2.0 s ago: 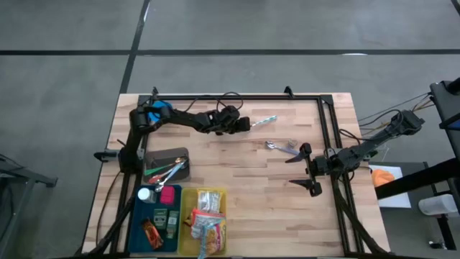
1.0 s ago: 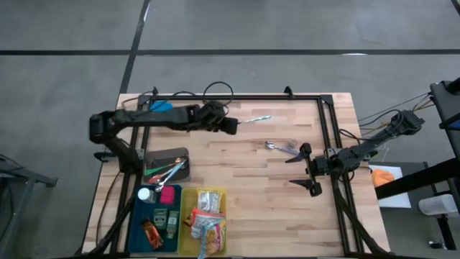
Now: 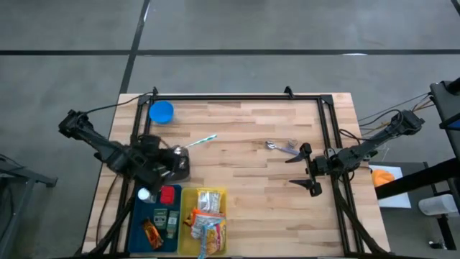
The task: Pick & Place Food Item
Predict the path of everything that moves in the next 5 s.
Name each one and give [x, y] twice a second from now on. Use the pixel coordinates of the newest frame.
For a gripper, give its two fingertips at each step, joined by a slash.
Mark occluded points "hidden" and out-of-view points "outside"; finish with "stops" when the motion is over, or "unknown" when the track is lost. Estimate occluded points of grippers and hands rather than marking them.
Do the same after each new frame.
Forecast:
spoon with green-white handle: [195, 143] [178, 169] [176, 173] [172, 173] [167, 180] [167, 174] [166, 172] [166, 169] [168, 166] stops
robot's left gripper: [173, 149]/[173, 149] [158, 171]/[159, 171] [155, 174]/[155, 174] [150, 169]/[150, 169] [147, 169]/[147, 169] [146, 167]/[146, 167] [143, 169]/[143, 169] [143, 169]/[143, 169] [147, 167]/[147, 167] [148, 167]/[150, 167] [146, 167]/[152, 168]

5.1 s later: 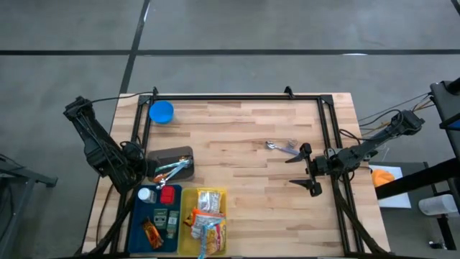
robot's left gripper: [146, 167]/[153, 168] [145, 167]/[154, 169] [150, 162]/[159, 166] [159, 156]/[169, 162] [178, 148]/[186, 156] [202, 143]/[209, 153] [224, 146]/[227, 158] [238, 138]/[243, 147] [257, 140]/[263, 144] [266, 142]/[272, 145] [262, 139]/[269, 141]

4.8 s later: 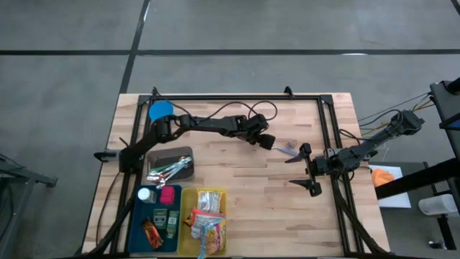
spoon with lavender handle: [282, 149] [282, 149] [282, 149] [282, 150] [281, 150] [275, 151] [259, 142] [238, 142] [215, 143] [197, 151] [183, 162]
robot's left gripper: [262, 140]/[269, 143] [263, 139]/[270, 141] [266, 142]/[272, 145] [268, 143]/[269, 144] [269, 144]/[269, 144] [265, 143]/[265, 143] [251, 133]/[251, 133] [229, 130]/[229, 130] [199, 136]/[199, 136] [178, 147]/[178, 147] [164, 164]/[164, 164]

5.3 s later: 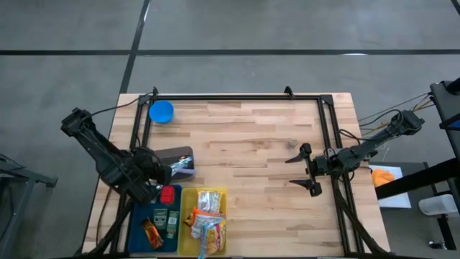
spoon with lavender handle: [175, 169] [170, 161] [170, 157] [172, 159] [173, 161] [171, 161] [171, 162] [171, 162] hidden hidden hidden
robot's left gripper: [161, 167]/[161, 167] [155, 159]/[155, 159] [156, 157]/[156, 157] [158, 160]/[160, 159] [154, 160]/[164, 160] [153, 160]/[165, 160] [157, 158]/[168, 158] [165, 148]/[175, 150] [180, 140]/[190, 148] [185, 142]/[192, 154] [189, 136]/[195, 150]

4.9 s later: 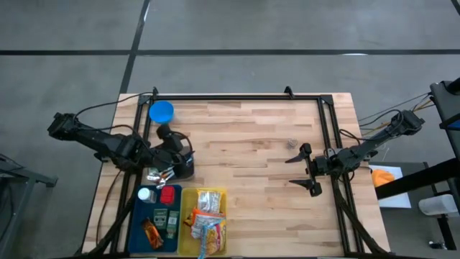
robot's left gripper: [189, 137]/[195, 151] [198, 127]/[203, 142] [190, 124]/[194, 139] [181, 125]/[186, 138] [158, 142]/[167, 151] [167, 137]/[176, 147] [169, 132]/[175, 142] [171, 131]/[174, 144] [177, 141]/[178, 155] [180, 144]/[181, 158] [181, 143]/[181, 158]

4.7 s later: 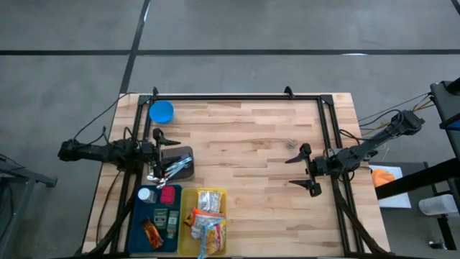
robot's right gripper: [289, 181]/[285, 163] [289, 181]/[285, 163] [289, 181]/[285, 163] [289, 181]/[285, 163] [289, 181]/[285, 163] [289, 180]/[285, 164] [290, 175]/[286, 158] [286, 159]/[290, 145] [293, 149]/[304, 142] [295, 143]/[309, 139] [288, 140]/[302, 137]

